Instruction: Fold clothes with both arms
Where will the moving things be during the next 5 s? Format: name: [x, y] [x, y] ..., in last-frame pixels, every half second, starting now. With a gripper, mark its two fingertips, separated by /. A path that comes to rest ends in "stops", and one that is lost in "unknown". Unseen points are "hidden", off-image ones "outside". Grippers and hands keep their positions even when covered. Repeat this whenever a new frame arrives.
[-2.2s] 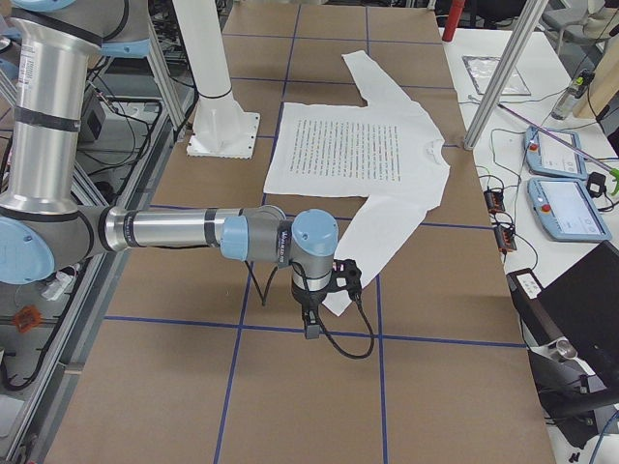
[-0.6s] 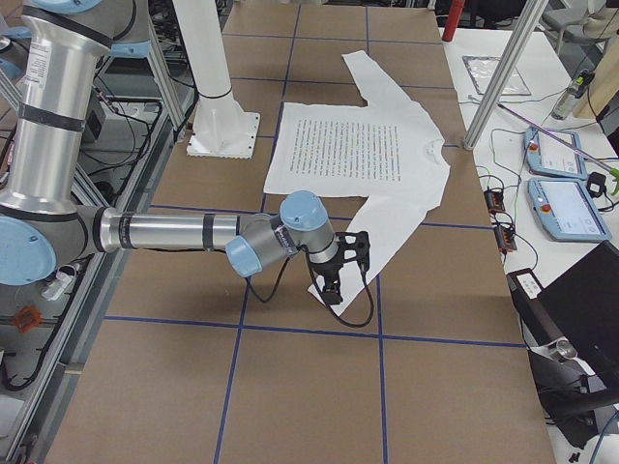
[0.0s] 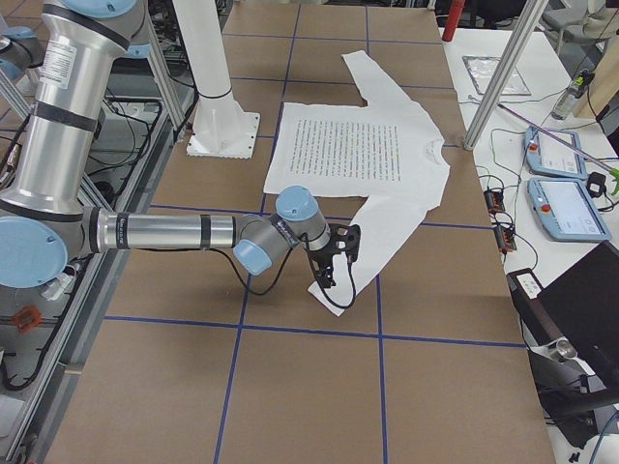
white long-sleeved shirt with printed text: [368, 161] [368, 161] [368, 161] [368, 161] [368, 161] [368, 161] [368, 158] [368, 153] [365, 149] stops
robot's right gripper: [339, 255]/[332, 282] [336, 272]/[329, 296] [328, 279]/[323, 298] [322, 284]/[317, 302] [320, 291]/[319, 294] [327, 275]/[327, 275] [366, 222]/[366, 222] [405, 157]/[405, 157] [398, 106]/[398, 106] [387, 94]/[387, 94] [373, 92]/[373, 92]

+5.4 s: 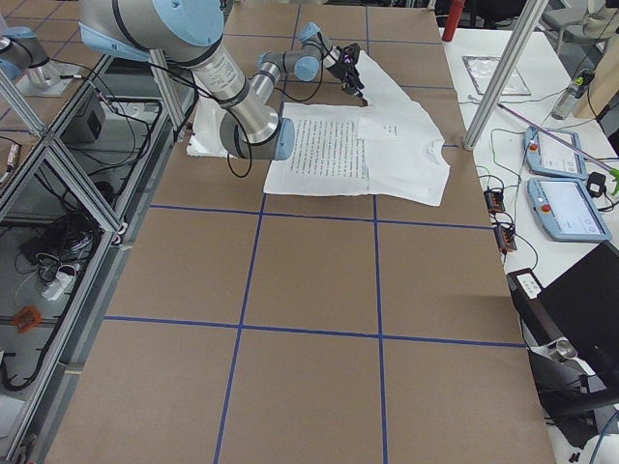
robot's left gripper: outside outside outside [366, 12]/[354, 16] [356, 56]/[347, 61] [351, 92]/[348, 101] [361, 118]/[361, 128] [364, 125]/[365, 134] [358, 131]/[359, 138] stops
robot's right gripper: [364, 91]/[363, 96] [377, 98]/[372, 112] [399, 117]/[395, 133] [394, 141]/[396, 161] [387, 180]/[393, 204] [381, 203]/[388, 230] stops

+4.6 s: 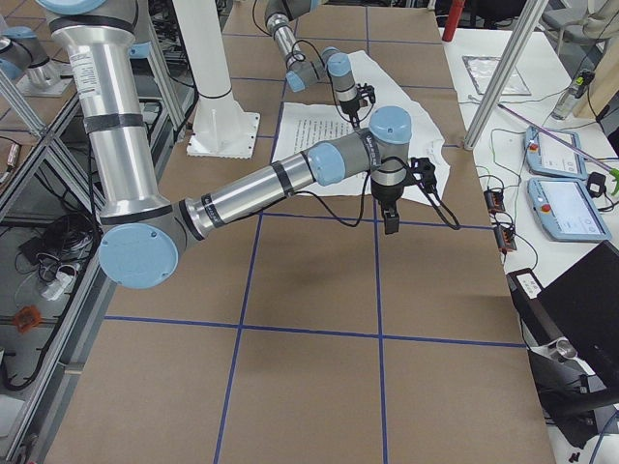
robot's left gripper: [358, 135]/[359, 136] [361, 134]/[361, 134] [373, 118]/[373, 118] [382, 106]/[382, 106] [389, 96]/[388, 99] [391, 75]/[385, 86] [372, 56]/[363, 65] [361, 47]/[352, 56] [355, 43]/[348, 52] [352, 47]/[346, 55] [349, 53]/[342, 60]

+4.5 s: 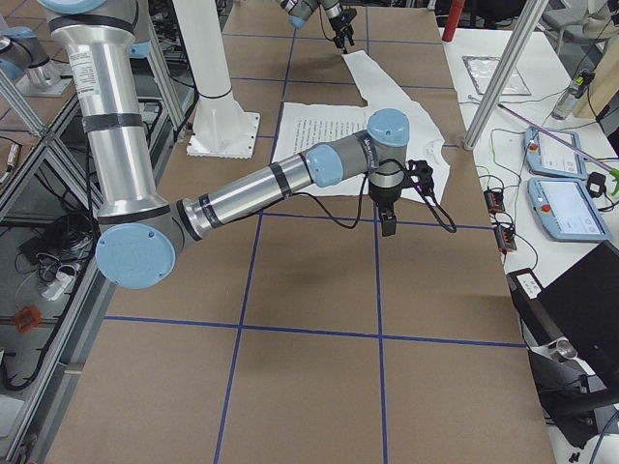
robot's left gripper: [352, 47]/[346, 54] [349, 52]/[342, 60] [348, 55]/[342, 60] [346, 58]/[346, 58] [358, 55]/[357, 55] [381, 63]/[381, 63] [386, 78]/[386, 78] [375, 110]/[375, 110] [348, 143]/[348, 144] [350, 145]/[347, 149] [372, 117]/[365, 126]
robot's right gripper: [380, 207]/[386, 234] [380, 208]/[386, 235] [379, 208]/[385, 236] [379, 208]/[385, 236] [380, 208]/[386, 235] [380, 207]/[386, 234] [380, 207]/[386, 234] [380, 208]/[386, 236] [380, 209]/[386, 236] [380, 204]/[385, 231] [384, 176]/[387, 199]

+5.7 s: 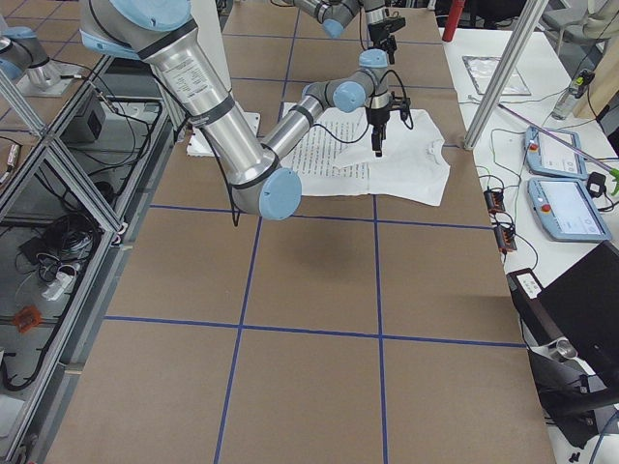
robot's left gripper: [391, 65]/[379, 73] [390, 51]/[377, 59] [389, 50]/[375, 58] [389, 50]/[375, 58] [388, 51]/[375, 59] [387, 52]/[375, 59] [374, 63]/[362, 69] [342, 75]/[335, 82] [308, 90]/[305, 99] [296, 98]/[294, 105] [291, 103]/[290, 108]
robot's right gripper: [383, 140]/[379, 156] [376, 135]/[370, 146] [360, 144]/[355, 152] [354, 152]/[351, 158] [360, 170]/[363, 173] [367, 184]/[374, 187] [351, 168]/[353, 183] [331, 167]/[326, 186] [303, 173]/[296, 193] [295, 178]/[288, 197] [295, 178]/[287, 197]

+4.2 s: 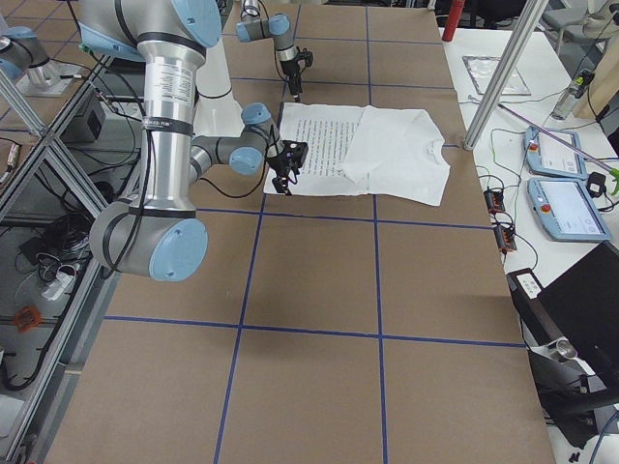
robot's left gripper: [300, 94]/[297, 103] [295, 101]/[293, 106] [289, 104]/[287, 108] [286, 106]/[285, 109] [284, 102]/[284, 102] [282, 97]/[282, 97] stops
robot's right gripper: [297, 176]/[290, 195] [295, 178]/[288, 197] [294, 178]/[287, 197] [294, 178]/[287, 197] [293, 178]/[285, 197] [286, 176]/[278, 195] [278, 180]/[272, 193] [273, 185]/[268, 196] [270, 188]/[267, 198] stops

